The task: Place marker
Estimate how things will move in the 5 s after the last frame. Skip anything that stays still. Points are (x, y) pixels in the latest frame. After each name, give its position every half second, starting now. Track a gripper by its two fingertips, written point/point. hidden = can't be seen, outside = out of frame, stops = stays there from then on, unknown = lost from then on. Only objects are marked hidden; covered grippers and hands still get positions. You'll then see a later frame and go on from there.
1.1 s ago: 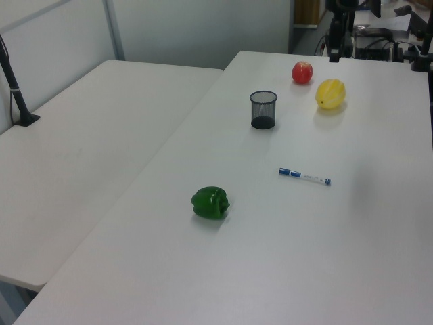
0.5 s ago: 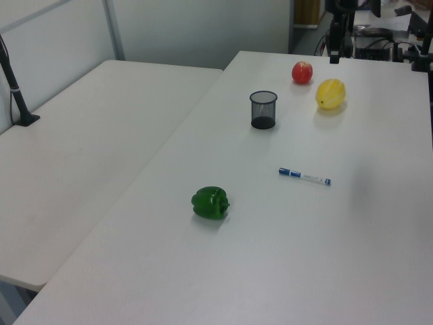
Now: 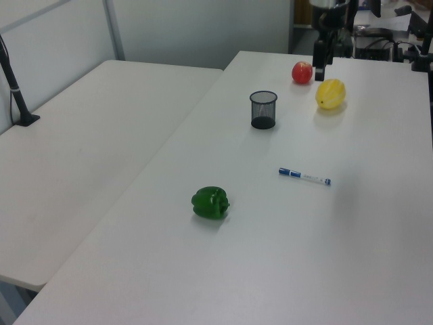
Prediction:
blue and white marker: (304, 177) (304, 177) (304, 177) (304, 177) (305, 176) (306, 173) (307, 160) (311, 122) (300, 102) (279, 79) (263, 64)
gripper: (327, 64)/(318, 79) (312, 95)/(304, 111) (299, 135)/(290, 152) (298, 152)/(290, 169) (295, 160)/(290, 173) (293, 168)/(291, 172) (292, 164)/(291, 167) (296, 116)/(294, 119) (289, 98)/(287, 101) (268, 69)/(265, 71) (255, 51)/(252, 53)

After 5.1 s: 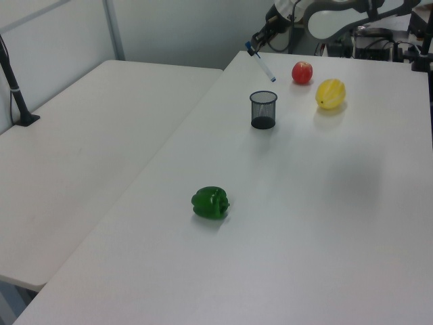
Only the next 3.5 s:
blue and white marker: (260, 62) (256, 73) (257, 89) (262, 104) stops
gripper: (253, 51)/(250, 52) (250, 63)/(247, 65) (251, 75)/(248, 77) (256, 72)/(245, 79) (258, 69)/(243, 79) (257, 67)/(242, 78) (284, 60)/(271, 75) (321, 50)/(313, 64)

